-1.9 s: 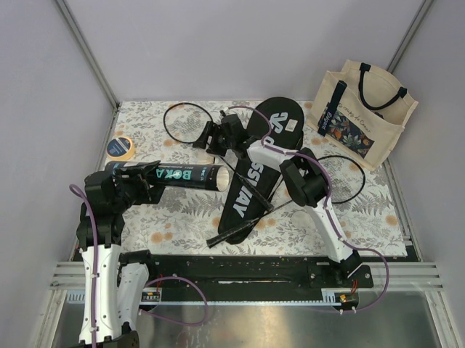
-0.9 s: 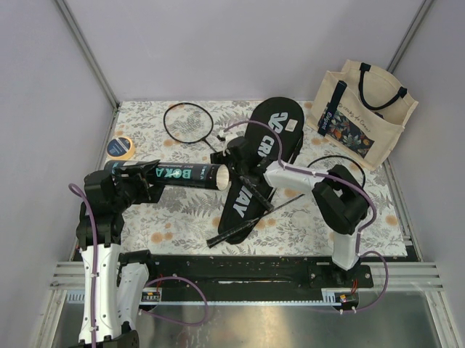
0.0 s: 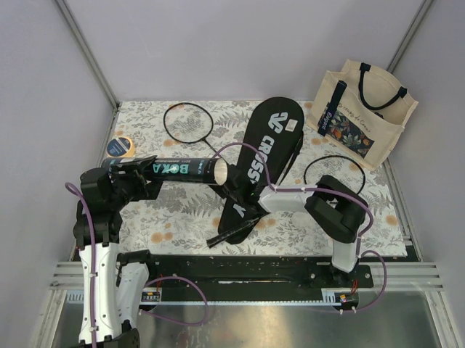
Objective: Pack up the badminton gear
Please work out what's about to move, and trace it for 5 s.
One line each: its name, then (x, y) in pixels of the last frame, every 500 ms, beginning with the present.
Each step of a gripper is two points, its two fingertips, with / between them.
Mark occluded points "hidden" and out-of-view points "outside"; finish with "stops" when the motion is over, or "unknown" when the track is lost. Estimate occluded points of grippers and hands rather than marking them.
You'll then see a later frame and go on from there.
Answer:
black shuttlecock tube: (165, 170) (166, 171) (168, 175) (168, 180) (171, 182) (175, 184) (174, 185) (172, 184) (171, 183) (170, 183) (165, 184)
white shuttlecock: hidden hidden (233, 173) (258, 186) (249, 196) (233, 201) (226, 198) (223, 196) hidden hidden hidden
robot's left gripper: (163, 176)/(156, 157) (163, 176)/(156, 157) (166, 181)/(159, 163) (167, 187)/(162, 169) (170, 190)/(167, 171) (172, 189)/(169, 171) (173, 190)/(170, 172) (171, 189)/(168, 171) (171, 189)/(168, 171) (172, 190)/(169, 172) (165, 190)/(160, 173)
robot's right gripper: (217, 184)/(225, 175) (228, 174)/(228, 174) (234, 165)/(234, 165) (273, 181)/(273, 181) (259, 199)/(259, 199) (239, 196)/(239, 196) (227, 194)/(227, 194) (224, 189)/(224, 189) (223, 187)/(223, 187) (230, 190)/(237, 187) (251, 199)/(261, 196)

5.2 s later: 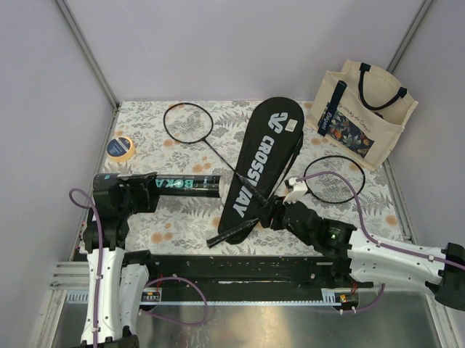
black shuttlecock tube: (161, 185) (158, 191) (158, 193) (161, 194) (165, 196) (169, 196) (173, 196) stops
robot's left gripper: (159, 192)/(155, 174) (156, 198)/(153, 180) (158, 200)/(155, 182) (160, 201)/(157, 183) (164, 203)/(161, 185) (168, 205)/(165, 187) (171, 204)/(168, 186) (174, 203)/(170, 185) stops
robot's right gripper: (256, 211)/(266, 210) (287, 215)/(295, 217) (292, 221)/(298, 222) (290, 221)/(290, 221) (287, 210)/(287, 210) (247, 204)/(247, 204) (225, 200)/(225, 200) (226, 198)/(226, 198) (223, 201)/(223, 201) (223, 203)/(223, 203) (221, 204)/(221, 204)

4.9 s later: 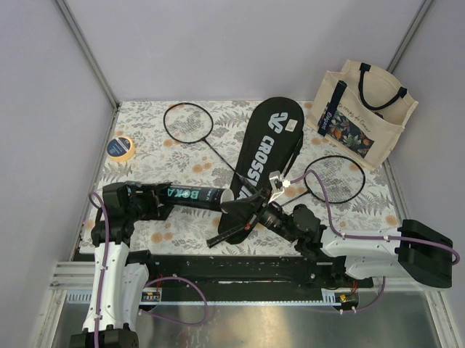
black shuttlecock tube: (174, 195) (177, 194) (173, 193) (170, 192) (164, 185) (154, 171) (156, 176) (156, 181) (155, 184) stops
robot's left gripper: (175, 202)/(171, 184) (176, 201)/(172, 183) (176, 201)/(172, 183) (170, 199)/(165, 181) (167, 194)/(168, 176) (146, 175)/(159, 163) (146, 180)/(160, 171) (144, 184)/(162, 174) (160, 169)/(180, 162) (198, 205)/(217, 205) (179, 191)/(198, 185)
robot's right gripper: (221, 204)/(221, 204) (225, 206)/(227, 204) (226, 202)/(228, 201) (216, 200)/(217, 200) (233, 205)/(238, 203) (254, 211)/(268, 204) (264, 211)/(280, 204) (268, 210)/(285, 206) (268, 212)/(288, 212) (266, 208)/(284, 210) (246, 188)/(264, 181)

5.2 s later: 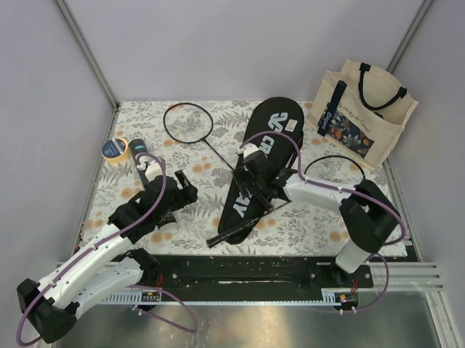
black badminton racket: (217, 156) (217, 155) (217, 156) (217, 162) (213, 166) (217, 173) (226, 182) (229, 186) (233, 186) (249, 190) (278, 222)
robot's left gripper: (176, 196)/(195, 189) (176, 195)/(193, 184) (195, 177)/(210, 165) (213, 174)/(223, 164) (226, 171)/(227, 170) (229, 179)/(230, 178) (235, 197)/(235, 197) (239, 203)/(239, 203) (240, 203)/(241, 203) (223, 203)/(235, 202) (215, 191)/(232, 193)
robot's right gripper: (243, 189)/(259, 180) (252, 193)/(256, 190) (246, 185)/(251, 182) (245, 201)/(251, 200) (237, 209)/(245, 207) (235, 182)/(250, 181) (230, 165)/(240, 164) (228, 159)/(234, 160) (229, 160)/(229, 160) (246, 162)/(246, 162) (277, 201)/(277, 201)

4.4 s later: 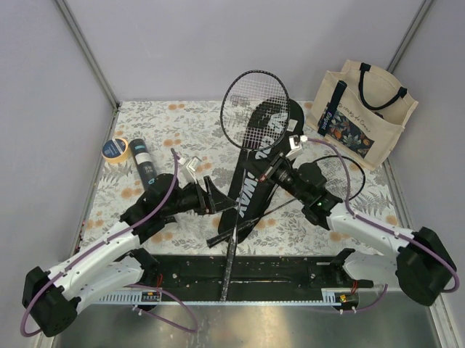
black badminton racket: (245, 185) (276, 219) (291, 238) (295, 241) (295, 241) (290, 241) (284, 241) (276, 241) (268, 240) (260, 234) (253, 220)
black badminton racket: (288, 201) (288, 201) (288, 201) (288, 201) (288, 201) (289, 206) (291, 209) stops
black Crossway racket cover: (262, 167) (262, 167) (262, 167) (262, 167) (262, 167) (259, 166) (255, 166) (251, 168) (247, 169) (243, 170) (240, 173)
robot's left gripper: (225, 204)/(236, 203) (214, 193)/(230, 195) (243, 187)/(257, 191) (255, 192)/(267, 196) (263, 195)/(263, 195) (257, 186)/(257, 186) (251, 181)/(251, 181) (249, 179)/(249, 179) (245, 185)/(245, 185) (242, 185)/(242, 185) (239, 194)/(239, 194)
robot's right gripper: (243, 162)/(243, 162) (274, 195)/(274, 195) (291, 214)/(291, 214) (296, 218)/(296, 218) (297, 217)/(297, 217) (293, 219)/(293, 219) (285, 216)/(285, 216) (273, 214)/(273, 214) (266, 212)/(266, 212) (258, 208)/(258, 208) (250, 189)/(250, 189)

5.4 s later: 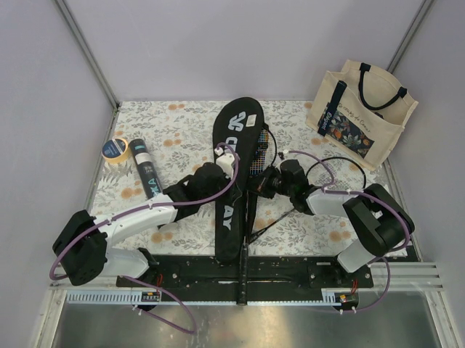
black badminton racket: (248, 213) (248, 215) (256, 229) (255, 211) (249, 197) (248, 190) (248, 184) (250, 175) stops
robot's left gripper: (241, 193)/(241, 193) (238, 194)/(238, 194) (245, 193)/(245, 193) (245, 196)/(245, 196) (244, 200)/(244, 200) (239, 202)/(239, 202) (240, 203)/(240, 203) (240, 205)/(240, 205) (214, 203)/(226, 207) (213, 206)/(226, 212) (220, 209)/(220, 209)
robot's right gripper: (245, 186)/(245, 186) (243, 190)/(243, 190) (247, 201)/(247, 201) (250, 185)/(250, 185) (250, 171)/(250, 171) (252, 165)/(252, 165) (252, 159)/(252, 159) (254, 154)/(254, 154) stops

